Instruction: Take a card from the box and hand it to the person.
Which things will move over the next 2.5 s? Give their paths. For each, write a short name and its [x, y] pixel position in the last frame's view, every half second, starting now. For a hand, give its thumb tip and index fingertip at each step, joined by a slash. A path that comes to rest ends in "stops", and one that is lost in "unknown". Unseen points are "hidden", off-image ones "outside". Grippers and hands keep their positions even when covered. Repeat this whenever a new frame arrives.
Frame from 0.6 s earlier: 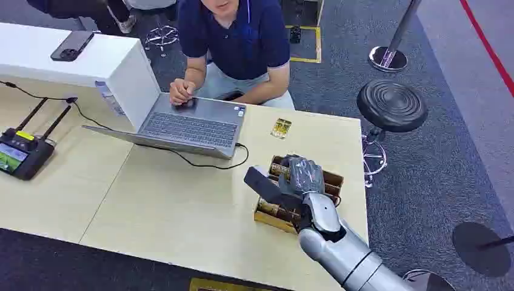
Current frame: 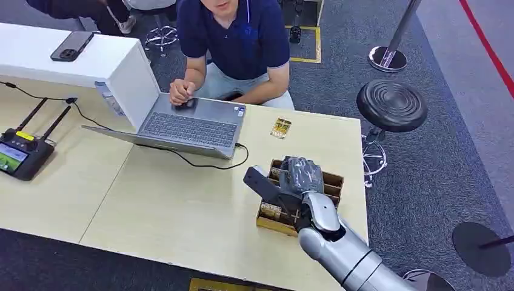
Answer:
yellow printed card: [279, 173] [279, 172] [268, 147] [262, 115] [261, 108] [267, 117]
robot hand: [282, 177]/[284, 166] [282, 176]/[284, 165] [272, 151]/[274, 141] [265, 118]/[268, 106] [263, 112]/[265, 100] [260, 121]/[270, 79]
human hand on the right: outside outside [258, 99]/[275, 113] [247, 108]/[262, 115] [247, 111]/[260, 114] [260, 112]/[270, 117]

